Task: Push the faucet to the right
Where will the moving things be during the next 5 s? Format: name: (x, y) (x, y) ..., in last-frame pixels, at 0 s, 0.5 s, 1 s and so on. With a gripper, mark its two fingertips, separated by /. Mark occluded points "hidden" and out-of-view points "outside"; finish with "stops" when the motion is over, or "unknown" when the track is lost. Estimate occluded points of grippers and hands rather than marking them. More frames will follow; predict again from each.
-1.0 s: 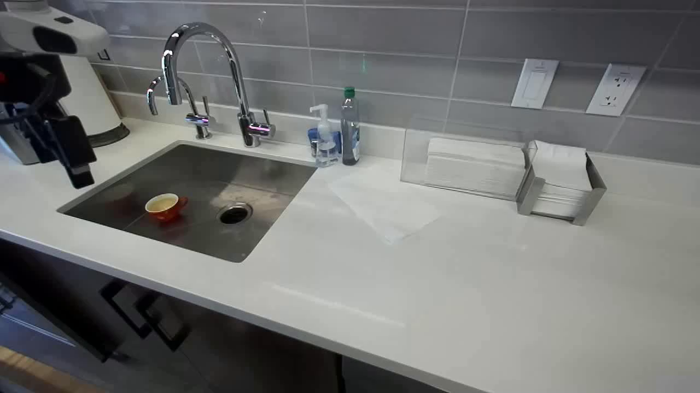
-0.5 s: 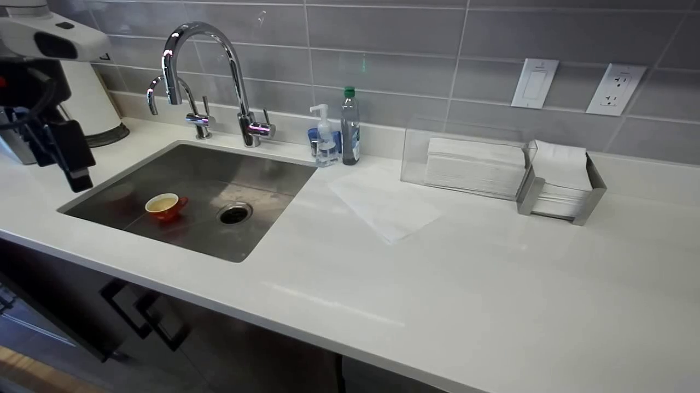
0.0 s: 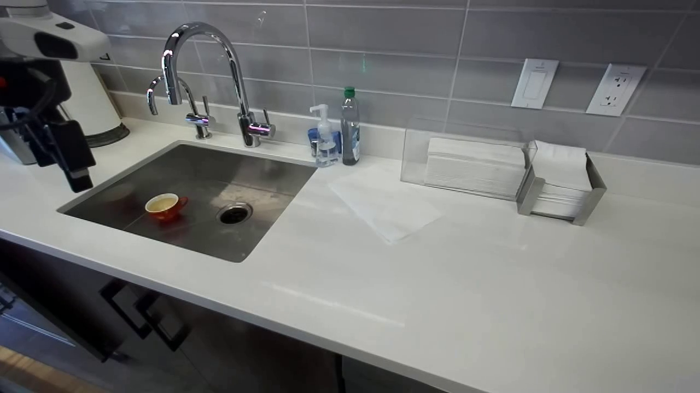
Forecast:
gripper: (85, 189)/(52, 167) (85, 189)/(52, 167) (85, 189)/(52, 167) (85, 189)/(52, 167) (77, 167)/(41, 152) (36, 142)/(12, 135) (37, 109)/(16, 103) (87, 75)/(61, 64) (100, 72)/(74, 60) (122, 63)/(92, 51) (155, 60)/(141, 56)

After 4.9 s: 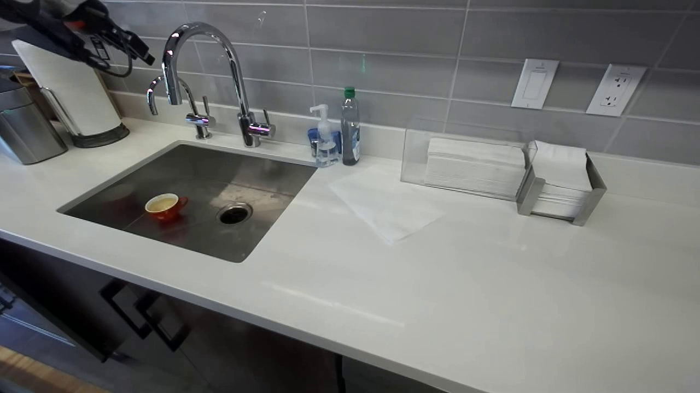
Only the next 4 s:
tall chrome gooseneck faucet: (220, 81) (224, 81) (229, 82) (236, 83) stops
gripper: (151, 62)/(135, 56) (171, 53)/(170, 53) (188, 58)/(187, 58) (208, 60)/(208, 60) (202, 79)/(202, 79) (134, 116)/(134, 116) (109, 94)/(108, 94) (104, 72)/(78, 64) (115, 51)/(70, 37)

